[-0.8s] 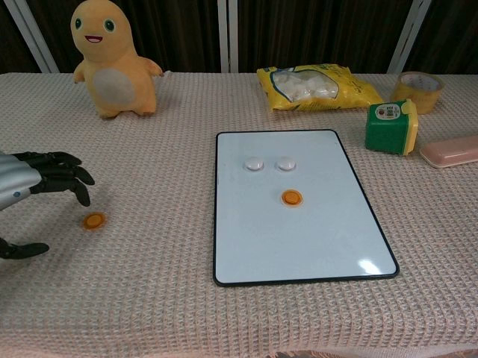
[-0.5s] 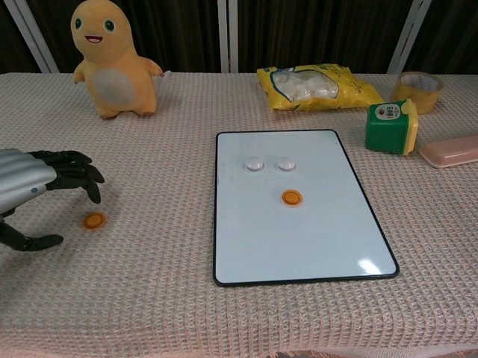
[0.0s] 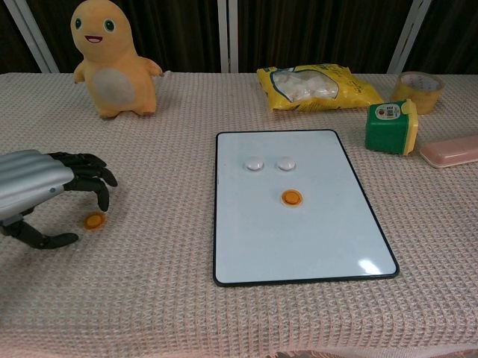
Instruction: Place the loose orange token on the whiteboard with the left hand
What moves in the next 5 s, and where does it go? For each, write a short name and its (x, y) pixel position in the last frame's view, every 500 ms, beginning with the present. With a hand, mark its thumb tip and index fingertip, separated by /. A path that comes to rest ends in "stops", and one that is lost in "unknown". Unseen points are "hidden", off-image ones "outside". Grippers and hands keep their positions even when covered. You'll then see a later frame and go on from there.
round orange token: (94, 221) (93, 222) (98, 221) (120, 215) (204, 199) (251, 199) (264, 192) (266, 194) stops
left robot hand: (76, 237)/(104, 210) (79, 235)/(102, 213) (87, 232)/(107, 211) (112, 226)/(129, 206) (196, 208)/(214, 191) (244, 208)/(261, 192) (258, 200)/(274, 186) (260, 202)/(276, 187) (257, 204)/(273, 189) (260, 202)/(290, 178) (127, 140)/(150, 84)

